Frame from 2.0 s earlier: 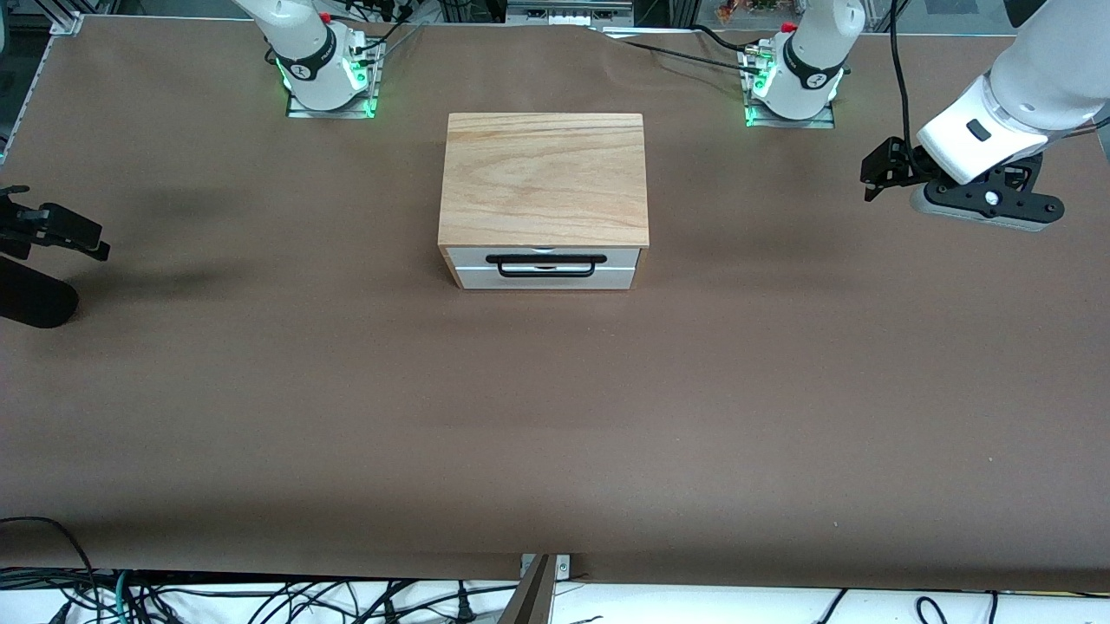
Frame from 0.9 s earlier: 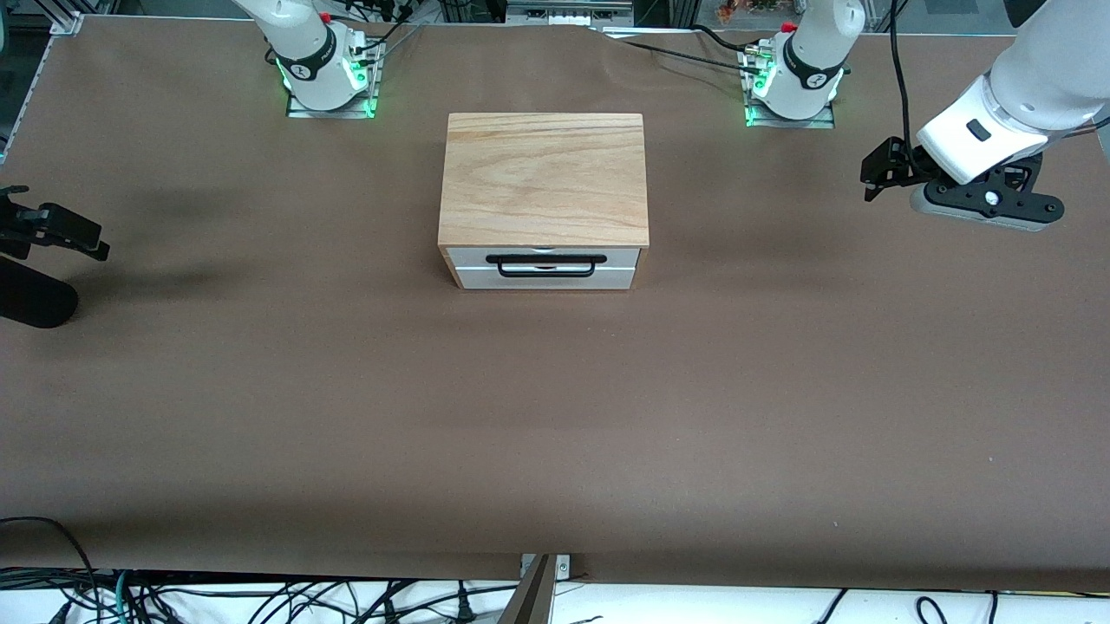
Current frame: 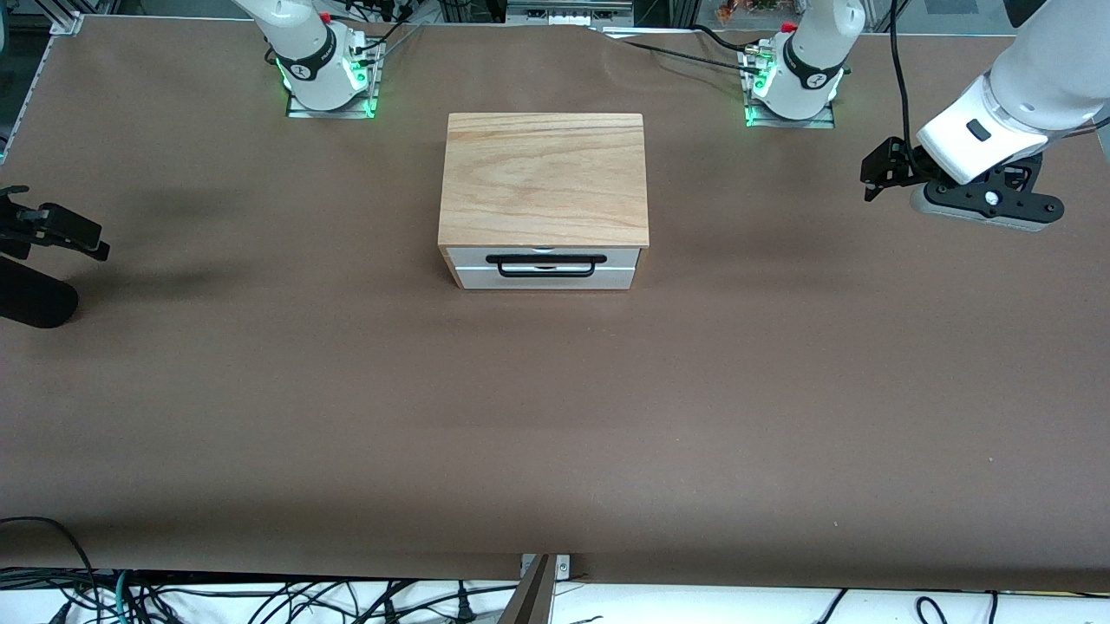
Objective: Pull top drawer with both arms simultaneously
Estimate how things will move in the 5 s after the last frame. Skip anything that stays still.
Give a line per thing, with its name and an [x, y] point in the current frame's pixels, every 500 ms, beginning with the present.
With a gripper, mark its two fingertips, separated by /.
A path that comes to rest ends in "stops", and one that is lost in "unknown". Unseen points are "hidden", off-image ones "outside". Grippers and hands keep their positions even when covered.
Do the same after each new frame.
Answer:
robot's left gripper: [870, 194]/[940, 206] [870, 194]/[940, 206] [870, 194]/[940, 206] [870, 194]/[940, 206] [867, 194]/[937, 207] [868, 202]/[937, 215] [858, 200]/[925, 213] [734, 225]/[774, 240] [607, 259]/[626, 278] [579, 278]/[581, 296] [569, 274]/[569, 283]
robot's right gripper: [31, 252]/[103, 254] [31, 252]/[103, 254] [31, 252]/[103, 254] [31, 252]/[103, 254] [41, 255]/[112, 256] [152, 280]/[212, 273] [285, 305]/[315, 301] [372, 309]/[377, 299] [457, 301]/[455, 285] [486, 286]/[486, 265] [501, 271]/[499, 249]

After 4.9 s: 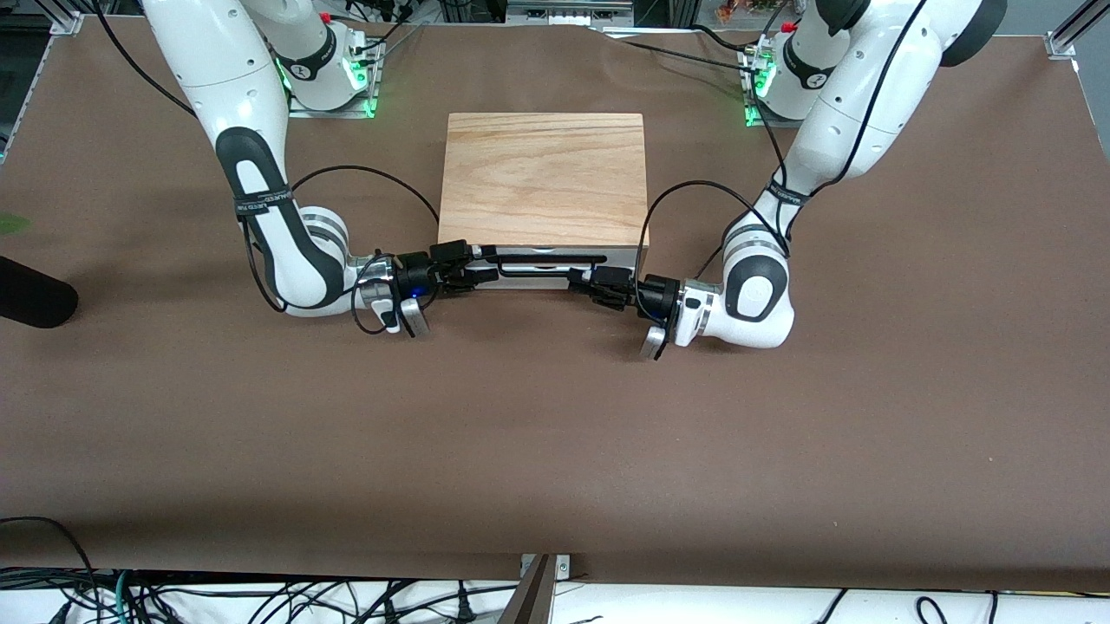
wooden drawer with white front and black handle: [545, 196] [545, 196] [545, 196] [545, 196] [545, 196] [545, 198] [542, 218] [541, 237] [539, 251] [538, 266] [538, 274]
robot's left gripper: [569, 275]/[570, 284] [568, 274]/[568, 278] [568, 274]/[568, 278] [568, 274]/[568, 278] [568, 275]/[568, 278] [568, 278]/[568, 281] [566, 299]/[566, 302] [566, 320]/[566, 322] [565, 334]/[566, 335] [566, 340]/[566, 342] [564, 346]/[565, 351]
robot's right gripper: [500, 271]/[498, 249] [513, 270]/[509, 249] [515, 274]/[512, 261] [516, 273]/[514, 262] [518, 266]/[517, 263] [517, 270]/[516, 266] [515, 290]/[514, 287] [514, 311]/[513, 307] [513, 324]/[512, 321] [512, 331]/[511, 328] [495, 370]/[494, 365]

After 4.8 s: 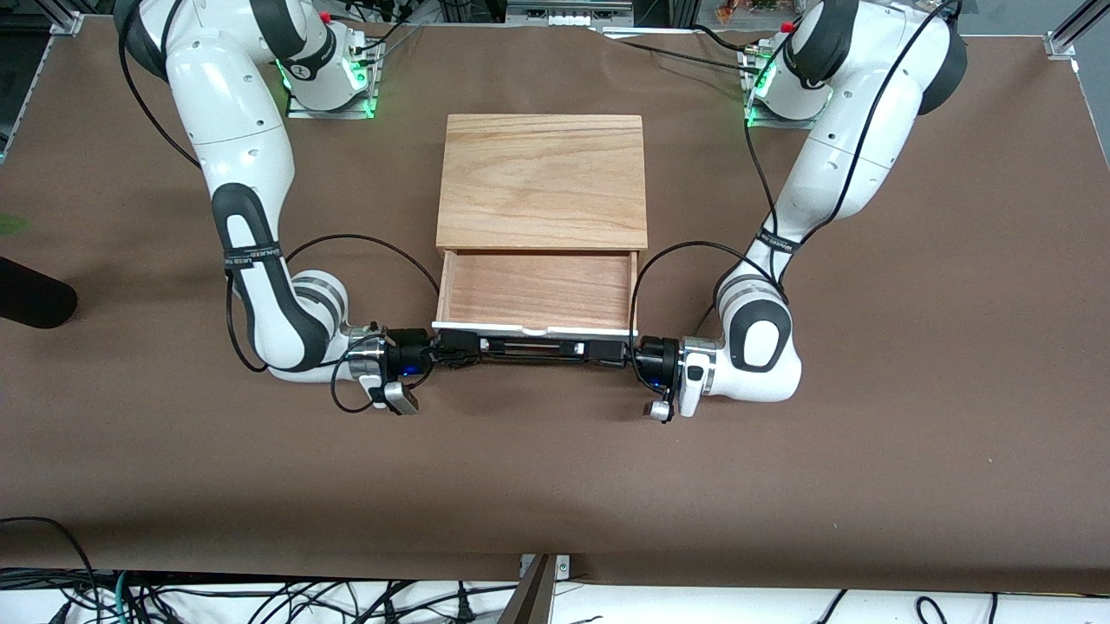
robot's left gripper: [561, 347]/[562, 350] [568, 341]/[568, 348] [571, 336]/[573, 347] [584, 345]/[586, 357] [618, 352]/[630, 378] [674, 344]/[697, 377] [760, 286]/[806, 319] [842, 240]/[905, 271] [873, 247]/[942, 262] [873, 229]/[943, 237] [877, 227]/[948, 235]
robot's right gripper: [507, 349]/[506, 346] [456, 399]/[453, 390] [428, 408]/[429, 393] [408, 417]/[414, 410] [418, 424]/[431, 430] [400, 425]/[420, 432] [332, 409]/[362, 416] [212, 355]/[258, 356] [55, 304]/[118, 307] [20, 233]/[87, 236] [51, 221]/[119, 229]

